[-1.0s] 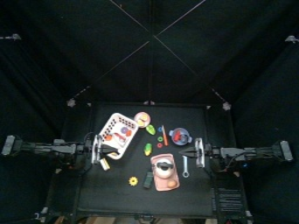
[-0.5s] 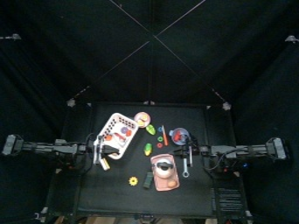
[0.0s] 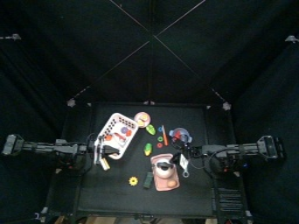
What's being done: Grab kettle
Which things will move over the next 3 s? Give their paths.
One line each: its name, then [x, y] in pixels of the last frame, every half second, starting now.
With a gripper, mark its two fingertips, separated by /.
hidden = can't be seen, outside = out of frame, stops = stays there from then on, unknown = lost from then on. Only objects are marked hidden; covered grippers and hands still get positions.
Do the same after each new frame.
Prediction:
right gripper: [170, 159]/[170, 162] [172, 155]/[170, 159] [167, 157]/[163, 166] [165, 159]/[160, 168] [164, 161]/[160, 167] [162, 162]/[161, 166] [162, 163]/[161, 165]

